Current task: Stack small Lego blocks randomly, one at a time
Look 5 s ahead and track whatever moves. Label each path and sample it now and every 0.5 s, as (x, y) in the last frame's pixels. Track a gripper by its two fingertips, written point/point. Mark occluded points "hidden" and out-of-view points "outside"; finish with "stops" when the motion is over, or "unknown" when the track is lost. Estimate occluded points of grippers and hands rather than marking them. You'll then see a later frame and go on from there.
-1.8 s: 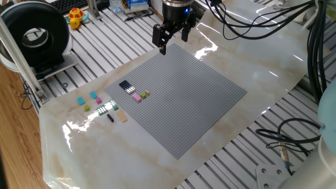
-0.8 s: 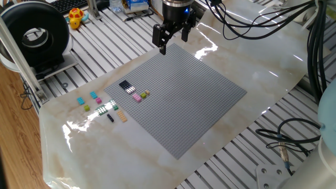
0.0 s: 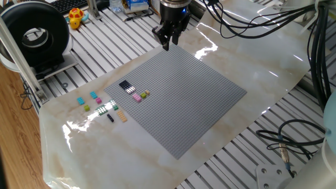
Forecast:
gripper: (169, 46)/(169, 46) (167, 45)/(167, 45) (163, 45)/(166, 42) (159, 47)/(166, 41) (160, 46)/(166, 41) (159, 46)/(166, 42) (158, 49)/(164, 44) (155, 51)/(162, 47) (147, 59)/(154, 55) (143, 68)/(151, 63) (134, 76)/(142, 71)

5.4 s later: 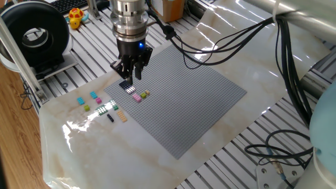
gripper: (129, 83)/(138, 78) (125, 87)/(133, 82) (125, 88)/(133, 83) (125, 88)/(133, 83) (125, 88)/(133, 83) (118, 94)/(125, 89) (115, 98)/(123, 94) (113, 102)/(121, 98) (111, 103)/(119, 99) (108, 106)/(116, 102) (108, 107)/(116, 102)

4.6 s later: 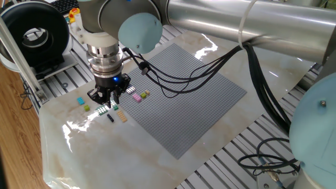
gripper: (108, 106)/(116, 102) (107, 107)/(116, 103) (105, 110)/(113, 106) (104, 112)/(111, 108) (105, 114)/(113, 110) (105, 116)/(113, 112) (106, 117)/(113, 113) (106, 118)/(113, 114) (106, 119)/(113, 115) (110, 116)/(111, 116) (111, 113)/(111, 113)

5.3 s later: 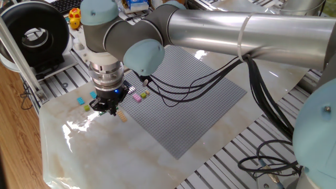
narrow black Lego brick: (113, 112) (118, 108) (131, 100) (138, 96) (142, 91) (147, 86) (149, 84) (150, 84) (151, 84) stops
gripper: (112, 111)/(112, 111) (116, 108)/(117, 108) (128, 100)/(128, 100) (135, 96)/(136, 96) (142, 91)/(142, 91) (145, 86)/(145, 86) (147, 83)/(147, 83) (148, 83)/(148, 83) (149, 84)/(150, 84) stops

